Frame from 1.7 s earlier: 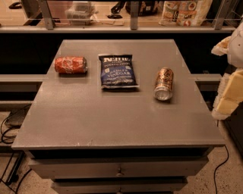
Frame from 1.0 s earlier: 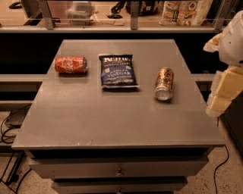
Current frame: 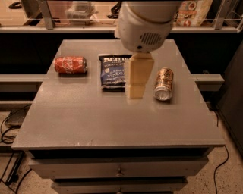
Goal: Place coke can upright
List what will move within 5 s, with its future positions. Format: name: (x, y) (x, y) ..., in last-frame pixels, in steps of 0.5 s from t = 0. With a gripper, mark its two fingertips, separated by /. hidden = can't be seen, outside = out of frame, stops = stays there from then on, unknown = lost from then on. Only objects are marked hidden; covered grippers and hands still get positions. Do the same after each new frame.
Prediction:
robot gripper: (134, 102)/(121, 36) (103, 100)/(95, 34) (82, 91)/(77, 29) (70, 78)/(66, 26) (67, 75)/(63, 28) (69, 77)/(65, 34) (75, 79)/(72, 42) (79, 81)/(77, 48) (77, 82)/(74, 50) (74, 81)/(72, 52) (75, 81)/(72, 53)

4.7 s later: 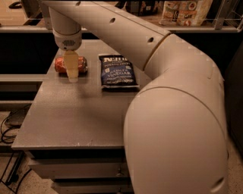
red coke can: (71, 65) (71, 65) (71, 65) (71, 65) (70, 66) (69, 67) (68, 65) (67, 61) (67, 54) (66, 54) (65, 54)
robot gripper: (74, 81)/(71, 52) (75, 81)/(72, 53) (77, 81)/(73, 53) (77, 80)/(74, 54) (76, 78)/(73, 56) (75, 76)/(72, 58) (74, 74)/(72, 56) (74, 70)/(72, 52) (74, 66)/(73, 46) (73, 66)/(72, 46) (72, 67)/(71, 46)

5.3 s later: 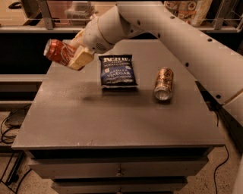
red coke can: (65, 55) (55, 55) (46, 60) (37, 67) (28, 74) (22, 80) (20, 89) (20, 97) (24, 101) (28, 102) (31, 103)
robot gripper: (71, 67)/(71, 46) (62, 70)/(60, 47) (53, 76)/(52, 52) (44, 84)/(44, 60) (36, 92)/(37, 67) (28, 99)/(30, 74) (24, 107)/(28, 82) (23, 114)/(28, 91) (26, 117)/(32, 94) (30, 119)/(36, 96) (32, 120)/(39, 98)

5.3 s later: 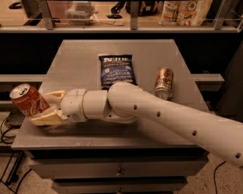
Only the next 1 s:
red coke can: (32, 104) (35, 104) (38, 103)

